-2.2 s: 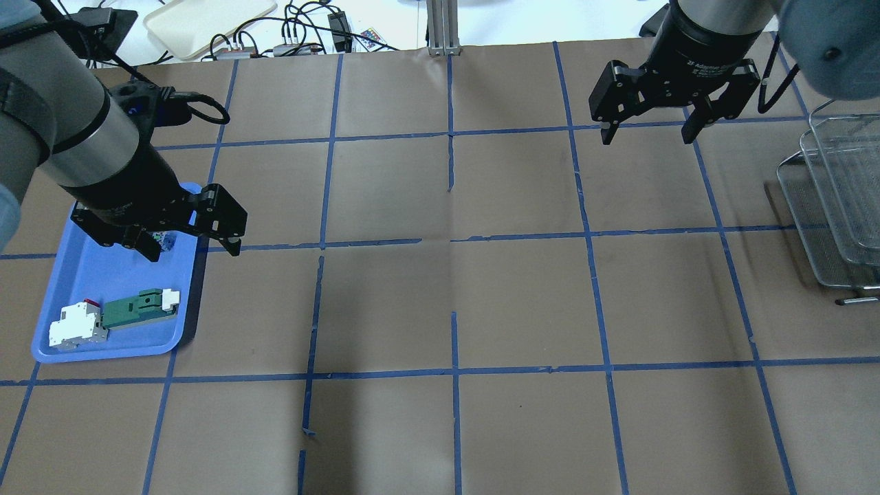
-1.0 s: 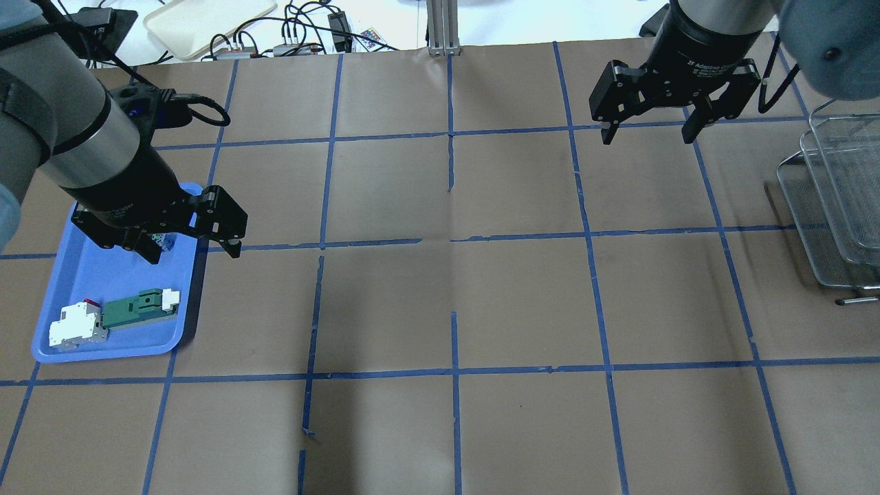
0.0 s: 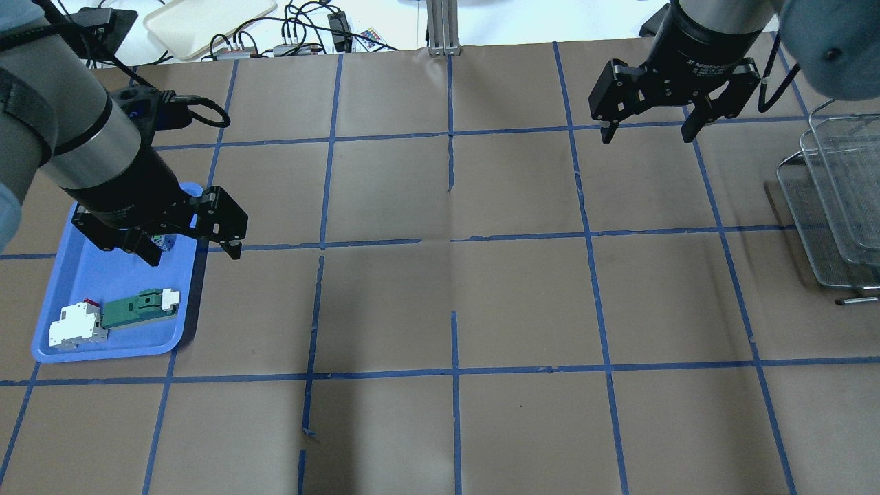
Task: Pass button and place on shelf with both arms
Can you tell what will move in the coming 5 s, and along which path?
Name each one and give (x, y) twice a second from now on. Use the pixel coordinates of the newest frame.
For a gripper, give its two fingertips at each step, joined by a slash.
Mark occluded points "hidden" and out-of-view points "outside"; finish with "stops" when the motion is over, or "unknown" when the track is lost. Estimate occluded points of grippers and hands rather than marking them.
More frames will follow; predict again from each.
robot's left gripper: (163, 260)/(237, 253) (163, 259)/(237, 253) (118, 245)/(189, 225) (16, 254)/(73, 208) (15, 267)/(44, 213) (66, 251)/(78, 202) (90, 248)/(95, 202) (112, 257)/(117, 215) (121, 259)/(128, 217) (126, 258)/(133, 215) (132, 258)/(138, 221)

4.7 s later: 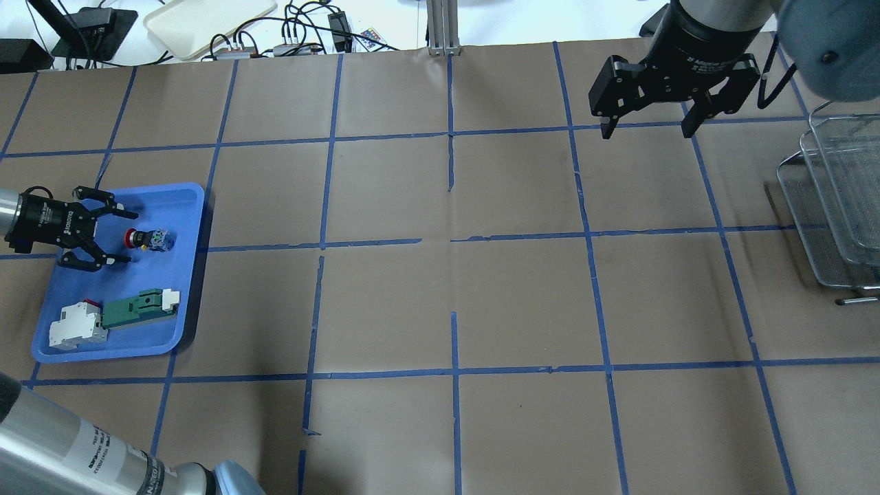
red-capped push button: (147, 241) (147, 241) (147, 241) (146, 229) (172, 191) (268, 145) (362, 134) (441, 134) (486, 137) (501, 140) (516, 143)
robot's left gripper: (127, 259)/(134, 217) (135, 256)/(140, 225) (138, 251)/(141, 232) (135, 244)/(138, 224) (163, 201)/(167, 180) (255, 157)/(258, 135) (354, 149)/(356, 126) (435, 153)/(435, 129) (478, 155)/(476, 130) (497, 160)/(494, 135) (503, 163)/(500, 138)
robot's right gripper: (609, 133)/(683, 131) (609, 133)/(683, 132) (609, 133)/(683, 131) (609, 133)/(683, 131) (608, 133)/(683, 131) (607, 136)/(680, 128) (608, 145)/(667, 118) (612, 150)/(643, 104) (605, 154)/(602, 95) (593, 167)/(575, 106) (573, 161)/(561, 103)

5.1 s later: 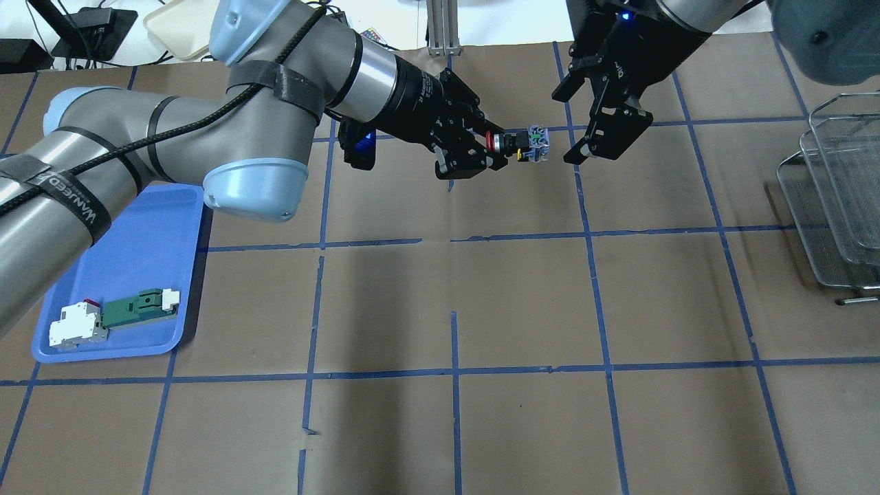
red-capped push button: (518, 143) (520, 142) (521, 141) (521, 138) (521, 136) (521, 135) (547, 131) (635, 119) (787, 120) hidden hidden
robot's left gripper: (503, 164)/(500, 138) (504, 164)/(501, 138) (505, 161)/(502, 135) (506, 160)/(502, 134) (507, 160)/(503, 133) (506, 161)/(502, 131) (503, 171)/(496, 110) (435, 158)/(432, 97) (303, 166)/(325, 111) (221, 179)/(275, 139) (201, 192)/(263, 154)
robot's right gripper: (569, 161)/(558, 103) (547, 168)/(539, 112) (543, 171)/(535, 117) (537, 170)/(531, 125) (535, 159)/(531, 135) (535, 158)/(531, 133) (541, 157)/(537, 133) (638, 137)/(635, 113) (803, 130)/(798, 106) outside outside

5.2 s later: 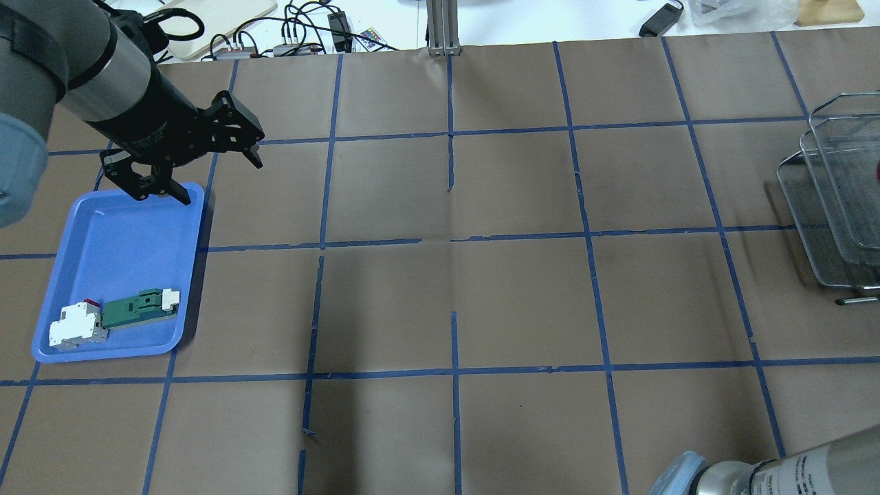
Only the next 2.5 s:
robot's left gripper: (192, 198)/(257, 166) (174, 223)/(247, 212) (157, 235)/(232, 228) stops
robot's right gripper: outside outside outside (765, 122)/(786, 69) (633, 120)/(688, 82) (607, 105)/(677, 90)

